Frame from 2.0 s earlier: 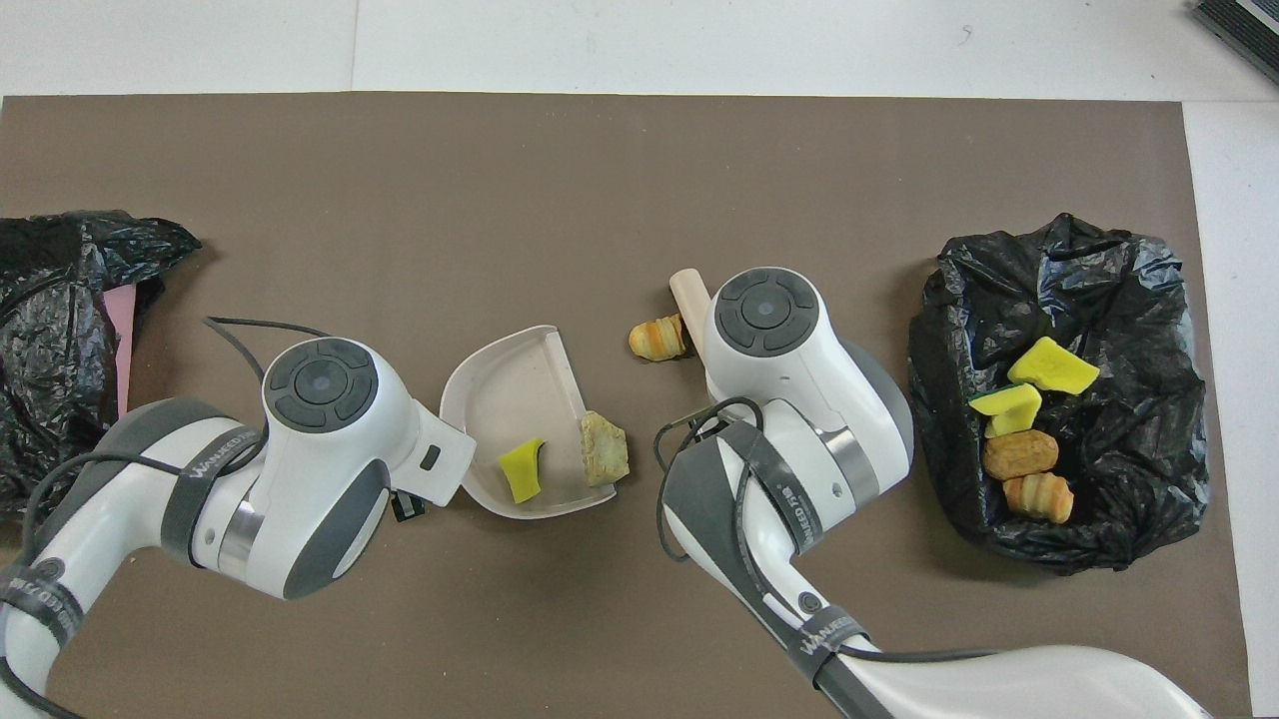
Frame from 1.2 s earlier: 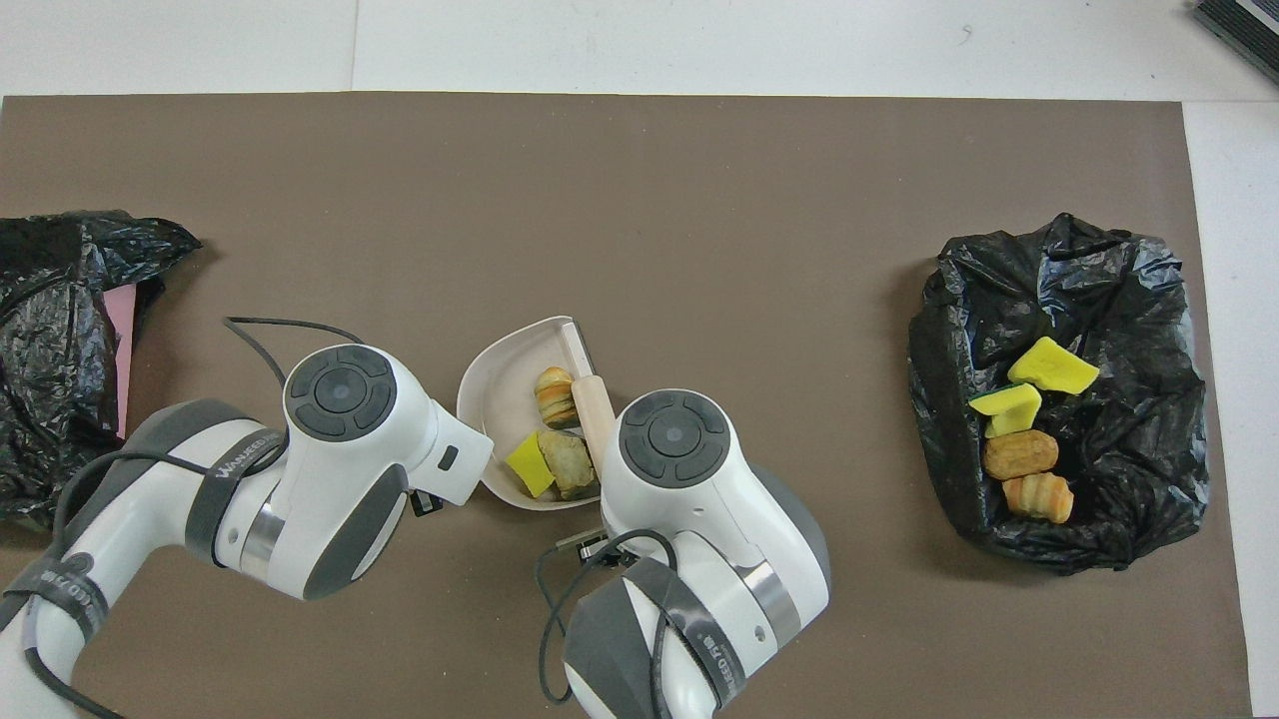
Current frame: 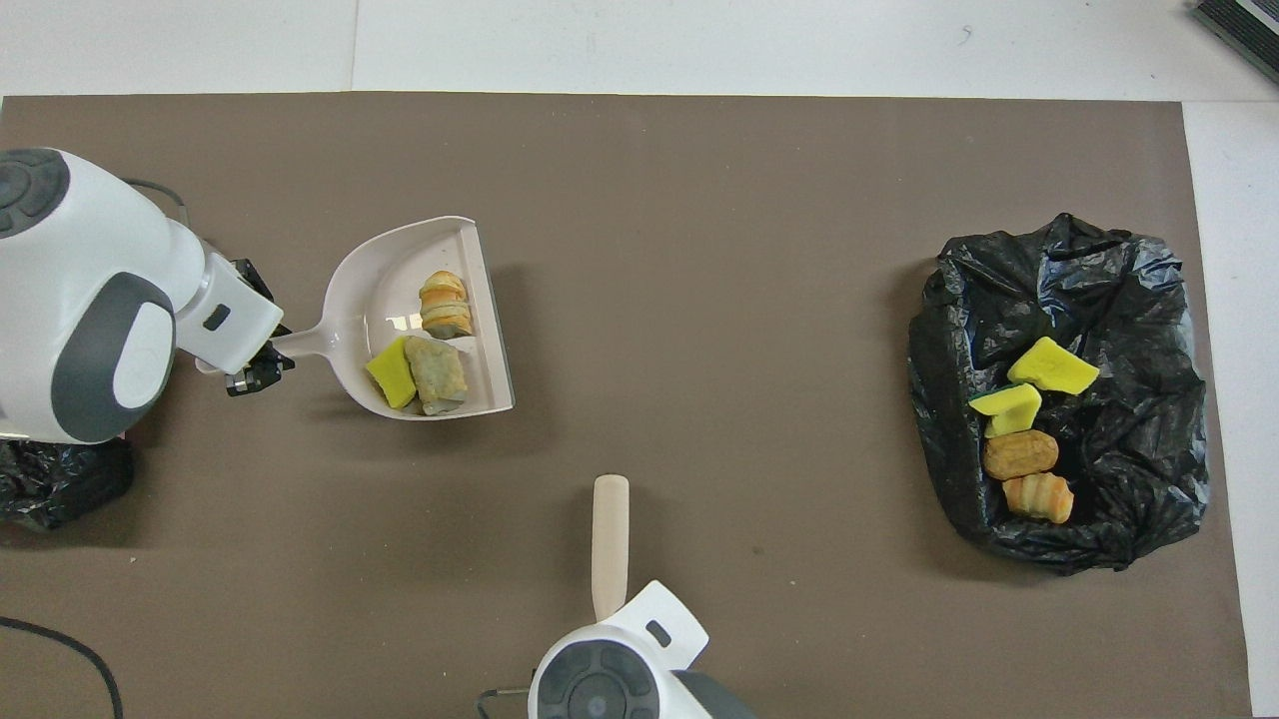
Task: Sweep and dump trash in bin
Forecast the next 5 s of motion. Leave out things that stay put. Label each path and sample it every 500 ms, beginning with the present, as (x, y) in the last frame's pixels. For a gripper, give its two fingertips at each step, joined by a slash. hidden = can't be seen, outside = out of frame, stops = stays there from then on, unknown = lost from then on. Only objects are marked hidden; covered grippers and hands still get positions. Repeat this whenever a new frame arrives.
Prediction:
beige dustpan: (396, 324) (248, 329) (78, 378) (10, 379) hidden hidden hidden hidden hidden (60, 375) (137, 368)
beige hand brush: (608, 585) (598, 622) stops
striped croissant piece: (446, 304) (314, 311) (129, 352) hidden hidden hidden (28, 387) (28, 387) (28, 387) hidden (28, 387)
pale bread chunk: (436, 373) (290, 383) (97, 428) hidden hidden (59, 318) (60, 324) (60, 324) (60, 324) hidden hidden
yellow sponge piece: (392, 372) (240, 379) (41, 426) hidden hidden (2, 413) hidden hidden hidden hidden hidden
robot's left gripper: (284, 362)/(281, 336) (110, 351)/(114, 322) outside outside outside outside outside outside outside outside outside
robot's right gripper: (622, 677)/(600, 677) (610, 715)/(589, 715) outside (629, 659)/(559, 656) (709, 561)/(619, 546) (945, 431)/(840, 413) (1083, 388)/(964, 367) (1122, 366)/(1003, 345) (1127, 370)/(1011, 344) (1129, 374)/(1013, 354) (1131, 372)/(1015, 356)

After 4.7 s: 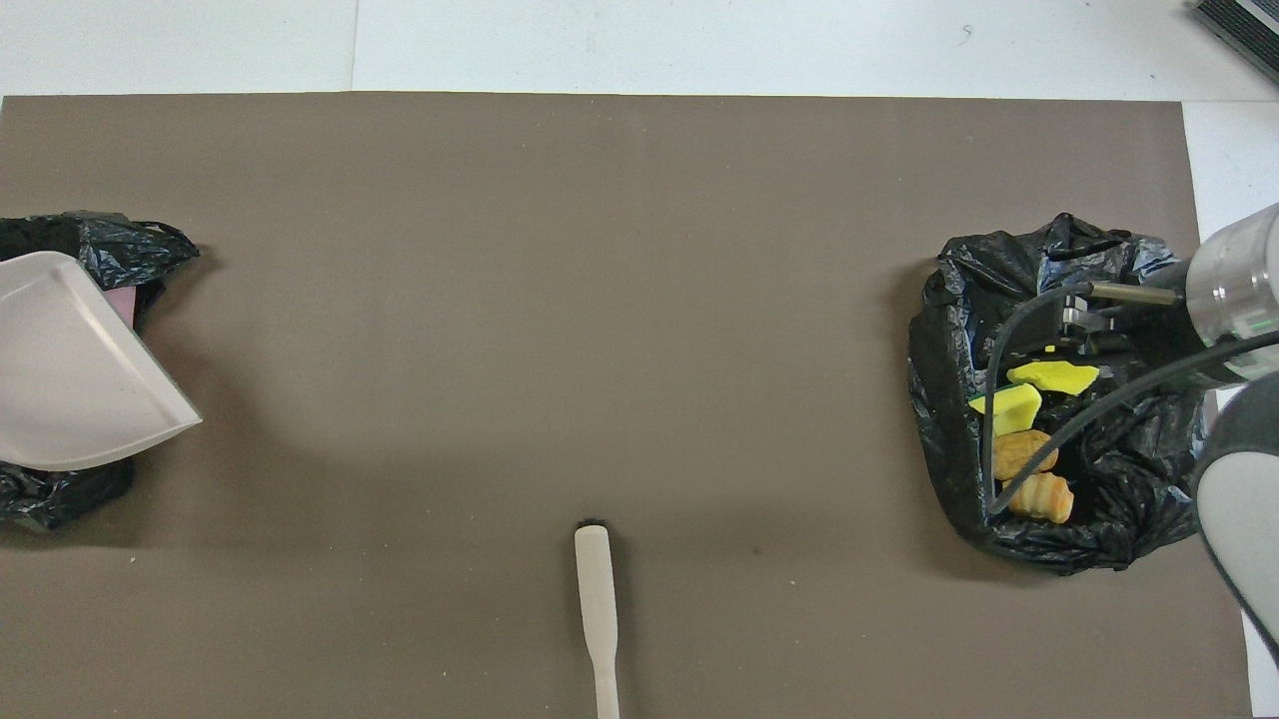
beige dustpan: (60, 375) (201, 362) (367, 362) (509, 360) (592, 359) (614, 359) stops
robot's left gripper: outside (93, 457)/(66, 437) (304, 465)/(274, 453) (470, 460)/(440, 454) (593, 445)/(566, 442) (624, 441)/(588, 440) (572, 385)/(493, 394) (413, 304)/(334, 313) (251, 265)/(163, 271) (148, 298)/(42, 305) (110, 333)/outside

